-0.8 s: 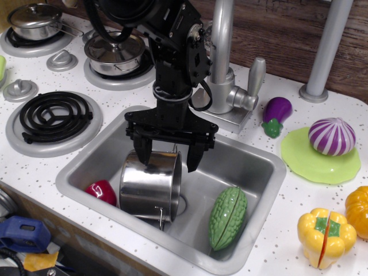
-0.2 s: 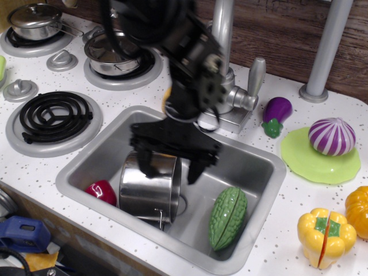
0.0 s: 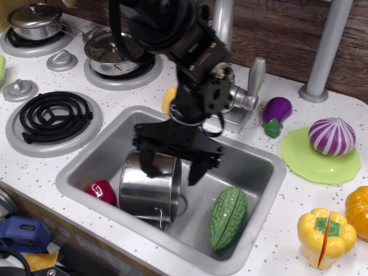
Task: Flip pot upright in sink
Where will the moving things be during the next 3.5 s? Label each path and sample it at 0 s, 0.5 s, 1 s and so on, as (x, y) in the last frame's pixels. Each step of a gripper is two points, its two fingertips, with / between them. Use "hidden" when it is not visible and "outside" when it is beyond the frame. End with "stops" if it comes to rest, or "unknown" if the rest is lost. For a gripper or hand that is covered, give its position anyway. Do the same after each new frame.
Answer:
stainless steel two-handled pot: (151, 187) (150, 180) (149, 177) (149, 176) (153, 172) (163, 171) (182, 178) (185, 172)
black robot gripper: (149, 177)/(191, 185) (145, 180)/(185, 198) (145, 175)/(181, 198) (130, 169)/(166, 192) (122, 166)/(145, 182) (122, 168)/(136, 176) (140, 177)/(149, 181) (143, 174)/(154, 177)

